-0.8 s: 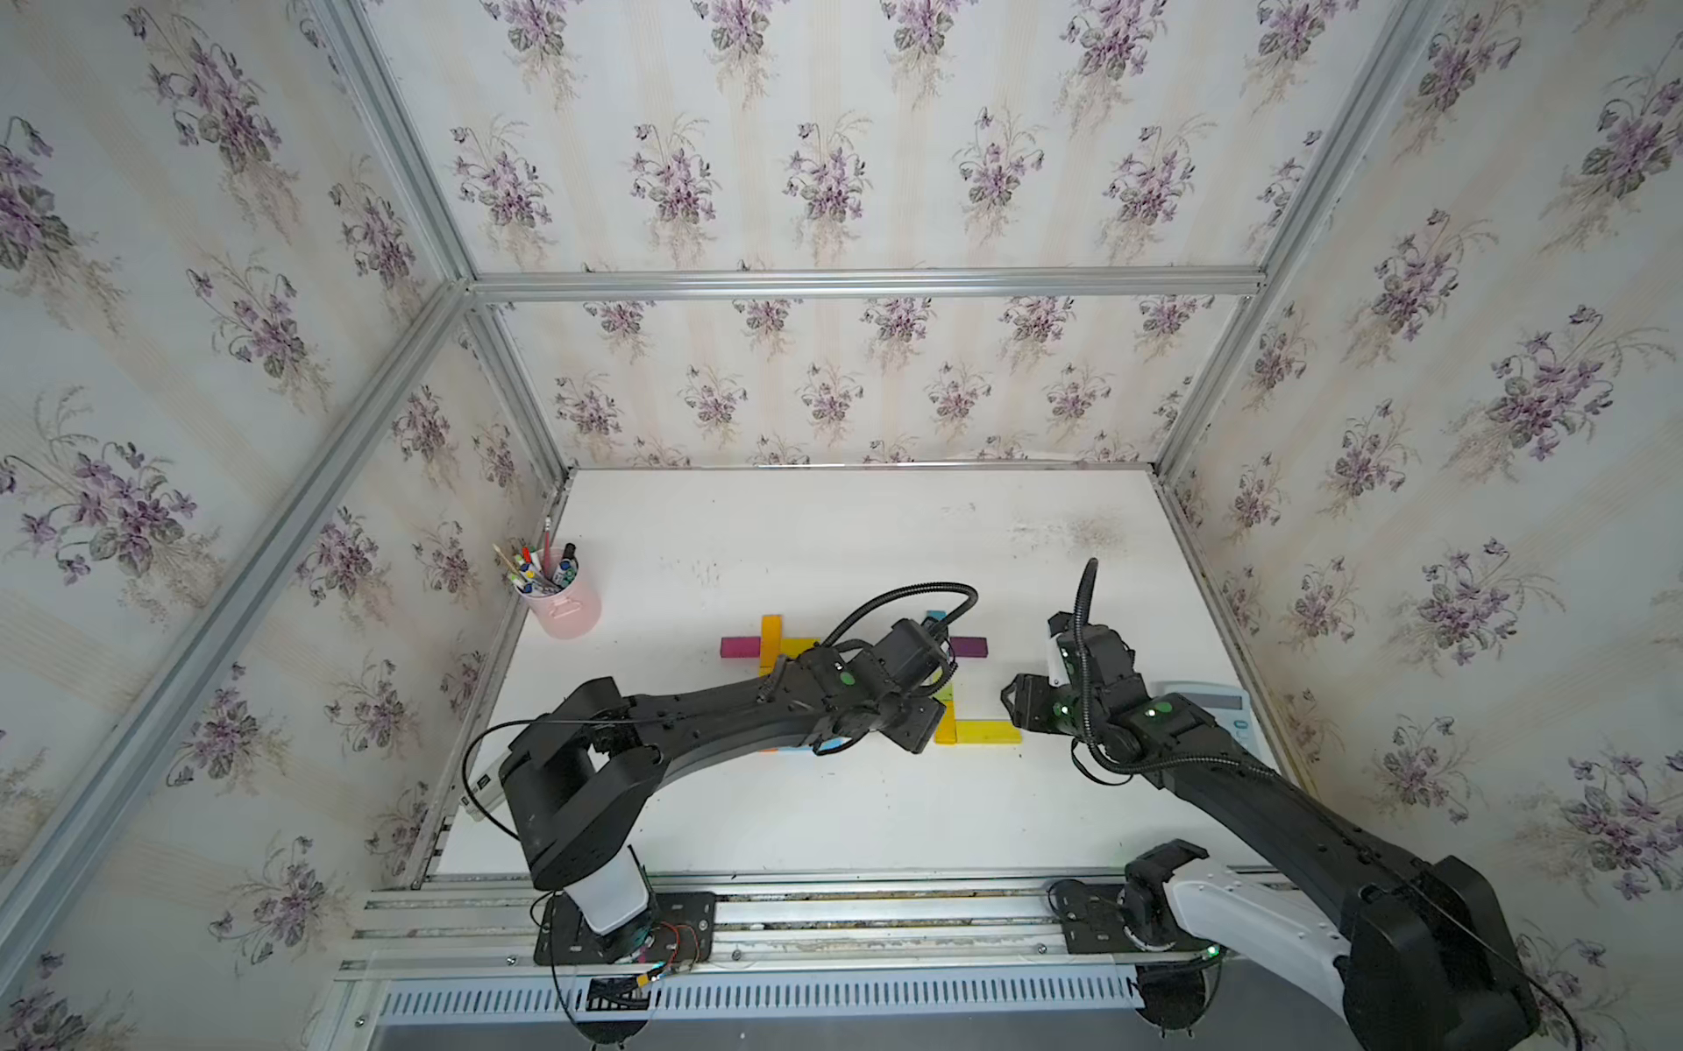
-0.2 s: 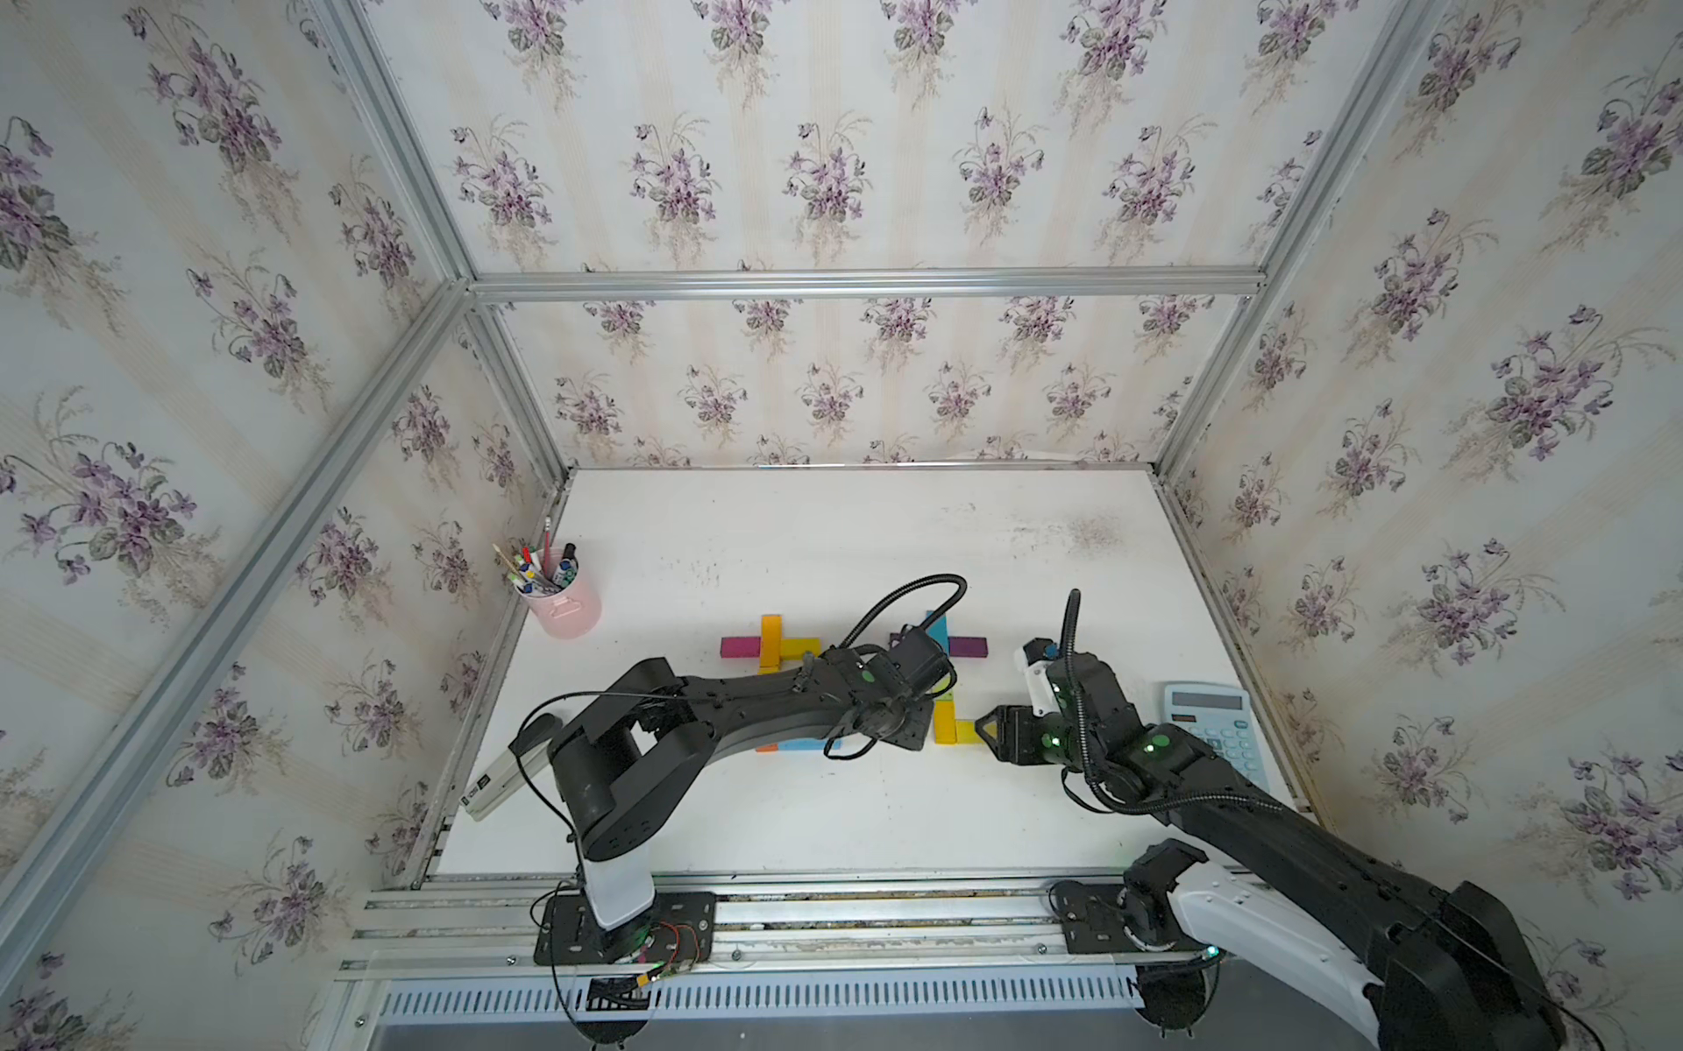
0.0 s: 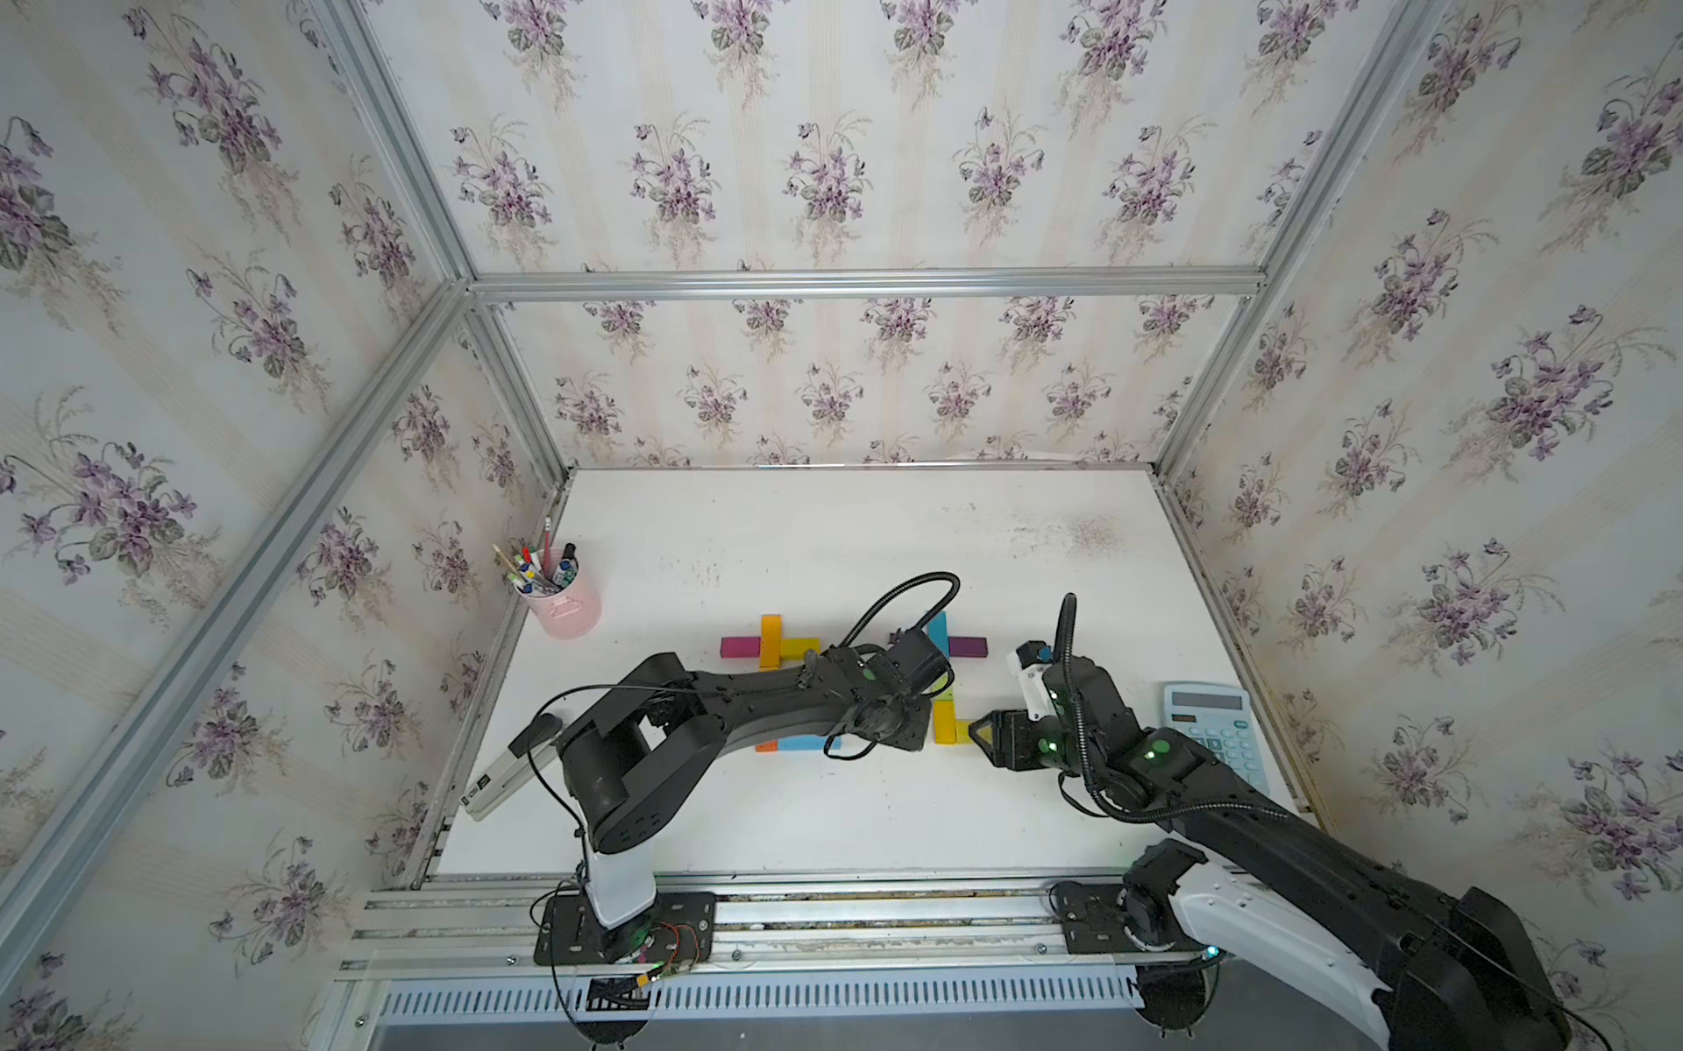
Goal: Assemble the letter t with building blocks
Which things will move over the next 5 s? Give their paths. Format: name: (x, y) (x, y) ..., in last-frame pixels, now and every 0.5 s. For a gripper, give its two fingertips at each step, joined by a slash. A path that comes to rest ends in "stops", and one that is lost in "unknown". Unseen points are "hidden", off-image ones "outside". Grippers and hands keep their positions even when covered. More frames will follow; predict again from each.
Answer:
robot's left gripper: (893, 724)/(916, 730) (897, 733)/(925, 740) (903, 732)/(931, 738) (903, 729)/(932, 735) (903, 728)/(932, 734) (906, 724)/(934, 730) (885, 721)/(918, 728) (751, 608)/(816, 619) (638, 634)/(704, 632) (644, 627)/(707, 629) (658, 605)/(719, 611)
robot's right gripper: (970, 730)/(1005, 728) (970, 731)/(1005, 728) (970, 731)/(1006, 728) (970, 731)/(1006, 729) (970, 734)/(1006, 731) (970, 734)/(1006, 732) (972, 733)/(1008, 730) (997, 655)/(1038, 662) (1034, 618)/(1099, 618) (1052, 614)/(1119, 617) (1060, 598)/(1124, 602)

